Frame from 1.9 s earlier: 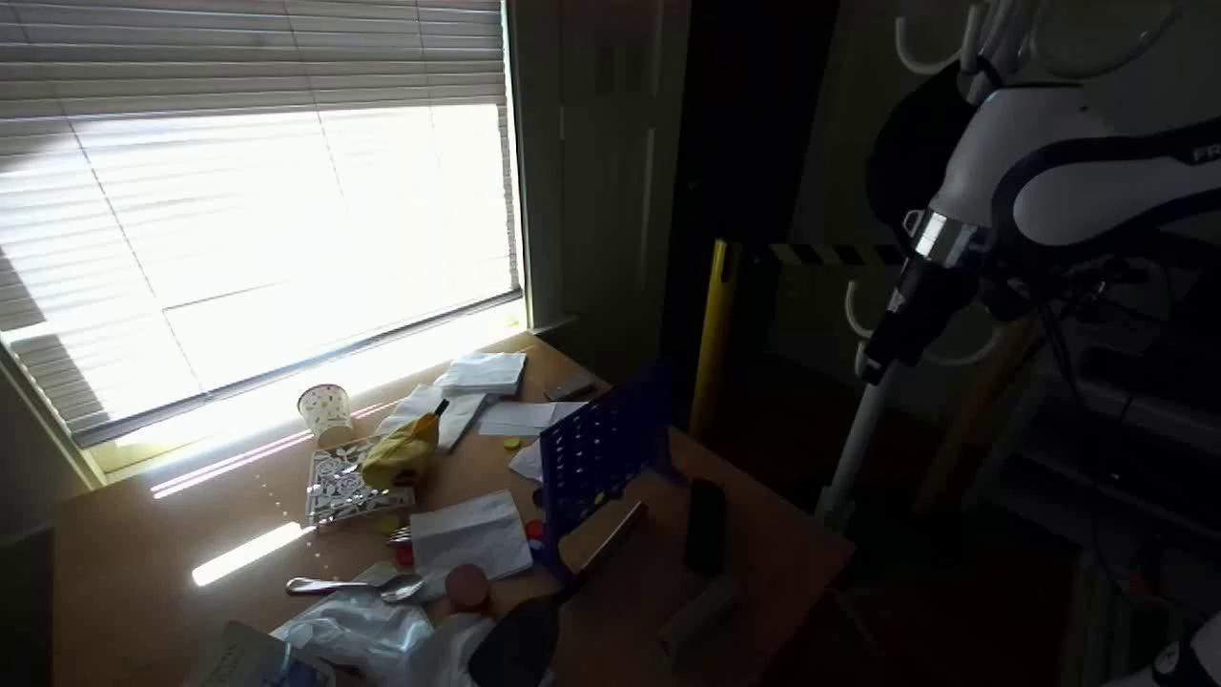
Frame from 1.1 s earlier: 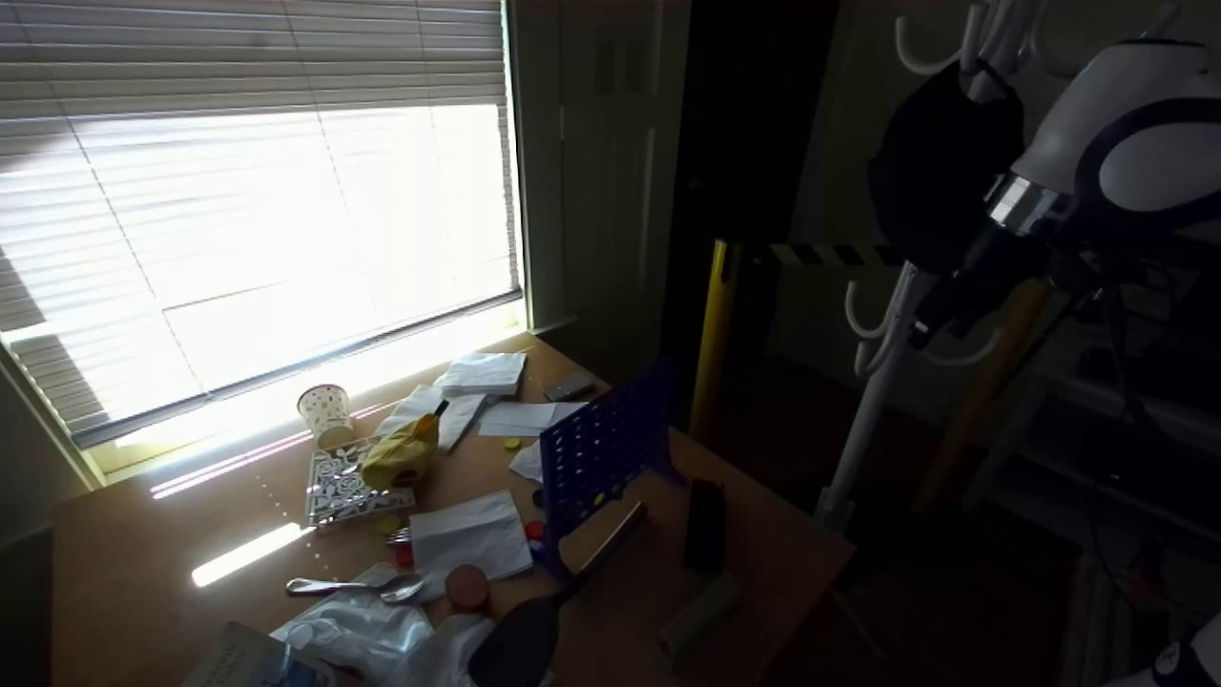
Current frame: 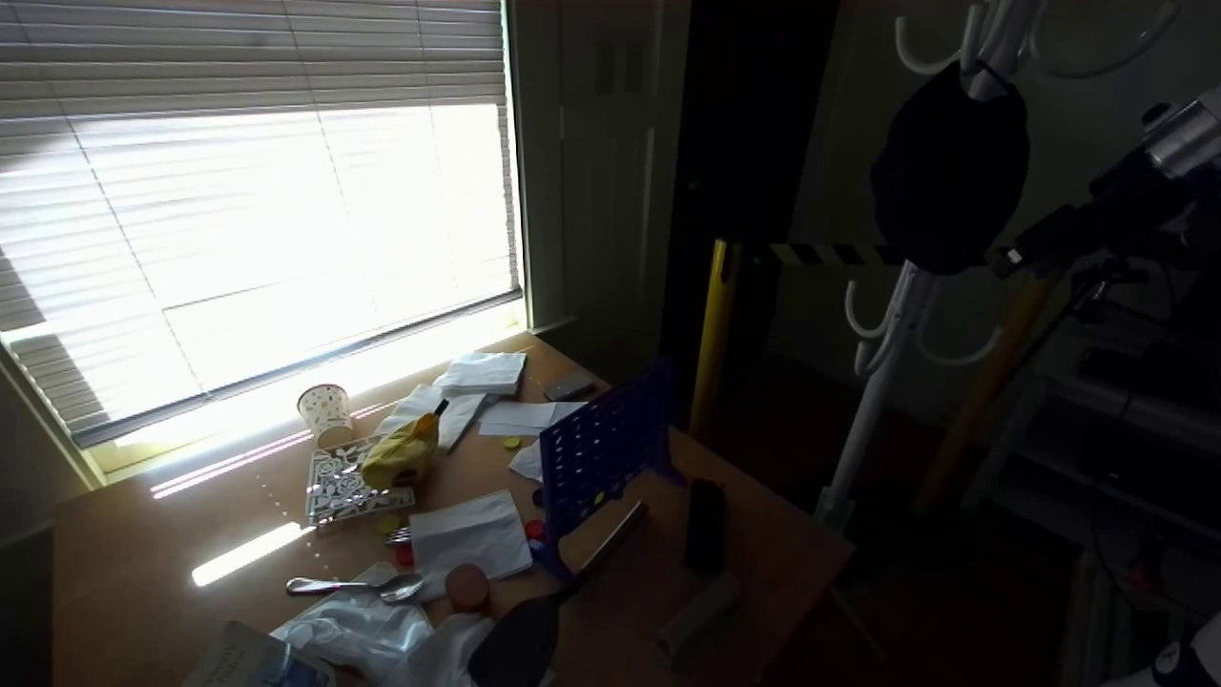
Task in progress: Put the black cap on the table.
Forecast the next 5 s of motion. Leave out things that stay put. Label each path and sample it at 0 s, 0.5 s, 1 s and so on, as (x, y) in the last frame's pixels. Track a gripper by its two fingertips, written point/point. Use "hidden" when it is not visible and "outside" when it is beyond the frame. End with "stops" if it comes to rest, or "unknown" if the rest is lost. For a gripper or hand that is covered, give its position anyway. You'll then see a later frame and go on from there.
black cap: (948, 170) (948, 170) (947, 168) (946, 167) (945, 167) (944, 166) (945, 164) (945, 161) (939, 166) (937, 164) (942, 137)
robot gripper: (1000, 275)/(988, 256) (989, 261)/(978, 241) (972, 248)/(962, 228) (966, 242)/(956, 224) (967, 242)/(957, 226) (967, 242)/(959, 230) (962, 237)/(959, 232) (967, 232)/(963, 228) (963, 239)/(960, 235) (973, 237)/(970, 233) (981, 212)/(977, 208)

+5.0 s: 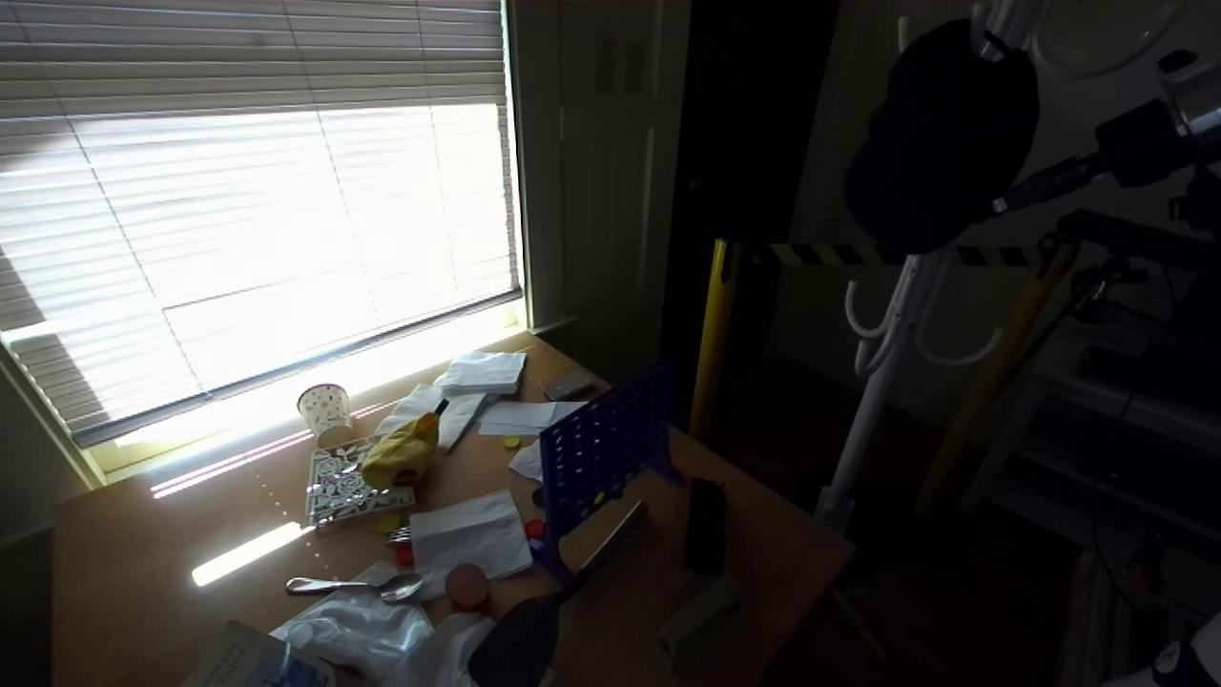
black cap: (942, 137) (948, 119) (958, 100) (963, 114) (954, 195) (936, 313) (894, 417) (817, 496) (773, 490) (757, 501) (731, 537)
robot gripper: (981, 212)/(977, 208) (984, 191)/(981, 187) (983, 173)/(979, 169) (996, 186)/(992, 183) (1019, 230)/(1014, 227) (1040, 283)/(1034, 279) (1023, 354)/(1015, 350) (948, 448)/(940, 445) (887, 504)/(879, 500) (851, 515)/(843, 511) (810, 549)/(803, 546)

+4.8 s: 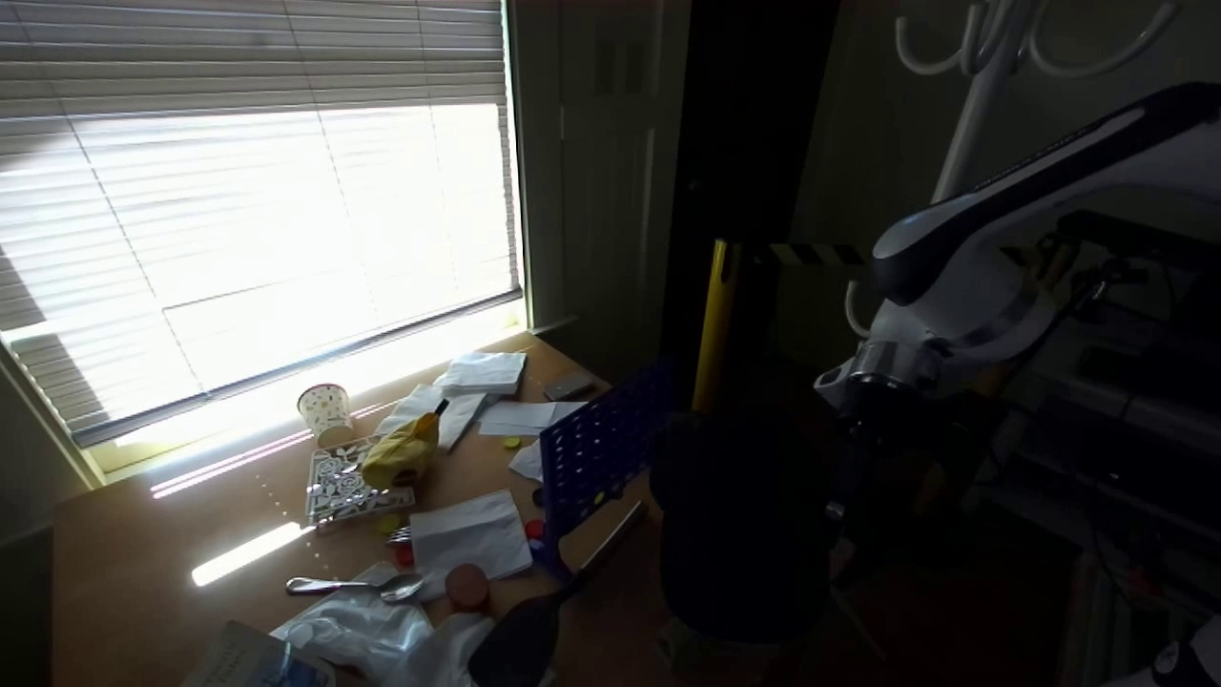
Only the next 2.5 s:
black cap: (742, 523) (714, 559) (672, 546) (663, 551) (661, 558) (660, 564)
robot gripper: (826, 534)/(818, 531) (787, 572)/(781, 568) (733, 563)/(727, 559) (718, 568)/(707, 556) (756, 544)/(737, 528) (798, 517)/(770, 498)

